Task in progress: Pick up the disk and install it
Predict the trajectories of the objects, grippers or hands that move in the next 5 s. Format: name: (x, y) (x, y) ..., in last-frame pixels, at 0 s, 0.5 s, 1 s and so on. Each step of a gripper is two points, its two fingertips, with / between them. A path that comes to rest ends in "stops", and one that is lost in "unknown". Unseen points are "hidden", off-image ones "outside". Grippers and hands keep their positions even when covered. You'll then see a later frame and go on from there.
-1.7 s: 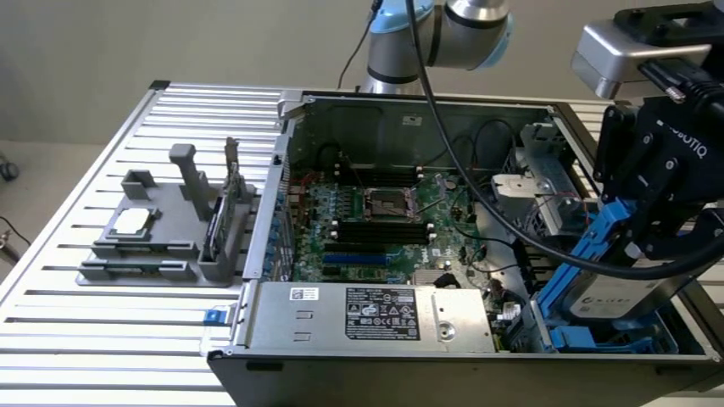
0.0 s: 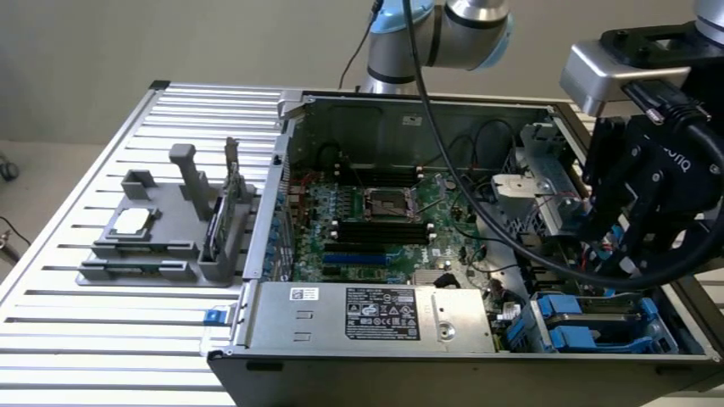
gripper: (589, 243)/(609, 280) (588, 245)/(608, 281) (594, 253)/(606, 275) (598, 259)/(604, 269) (598, 260)/(603, 270) (598, 261)/(602, 271) (598, 262)/(600, 271) stops

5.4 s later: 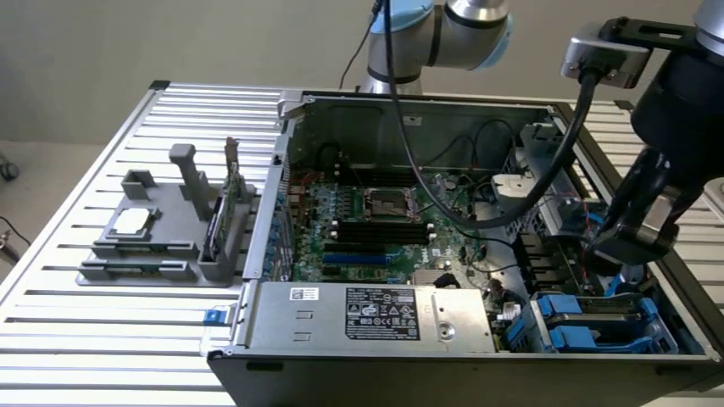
gripper: (595, 264)/(593, 271) (594, 262)/(590, 270) (592, 260)/(588, 267) (590, 258)/(585, 265) (589, 256)/(583, 262) (588, 254)/(581, 260) (587, 252)/(580, 257) (586, 251)/(579, 255) stops

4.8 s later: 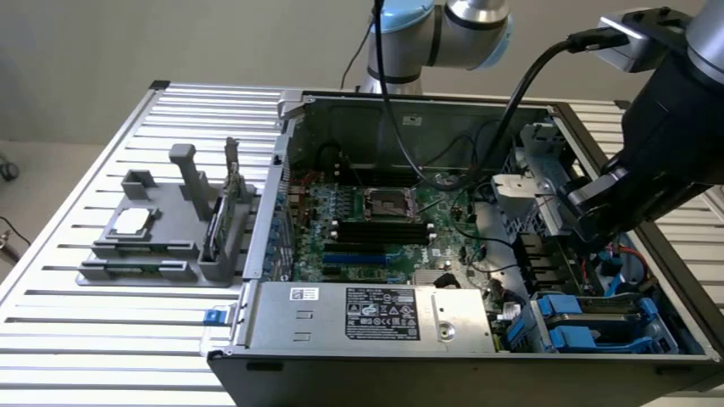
gripper: (587, 247)/(578, 250) (588, 247)/(578, 250) (590, 248)/(579, 250) (591, 249)/(581, 250) (594, 249)/(581, 250) (599, 250)/(579, 250) (602, 250)/(581, 250) (606, 251)/(586, 251) (612, 252)/(592, 251) (620, 252)/(599, 251) (627, 252)/(606, 251)

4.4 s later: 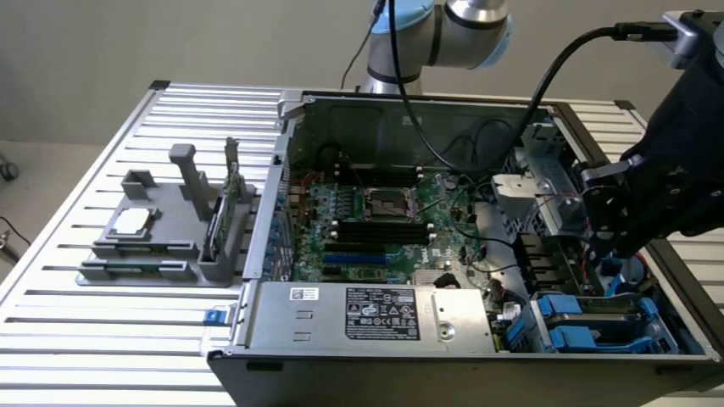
gripper: (618, 252)/(597, 251) (625, 252)/(605, 251) (633, 253)/(612, 251) (641, 253)/(619, 251) (649, 253)/(628, 251) (653, 255)/(632, 253) (654, 259)/(632, 256) (655, 263)/(633, 260) (659, 270)/(637, 266) (660, 277)/(637, 274) (660, 283)/(637, 278)

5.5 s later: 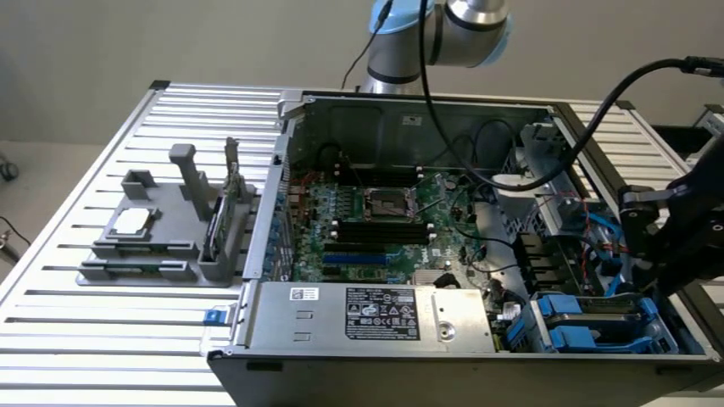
gripper: (659, 286)/(637, 281) (658, 290)/(635, 283) (655, 294)/(633, 286) (653, 299)/(631, 289) (650, 304)/(629, 293) (648, 303)/(628, 291) (646, 298)/(625, 286) (646, 295)/(626, 282) (652, 290)/(632, 277) stops

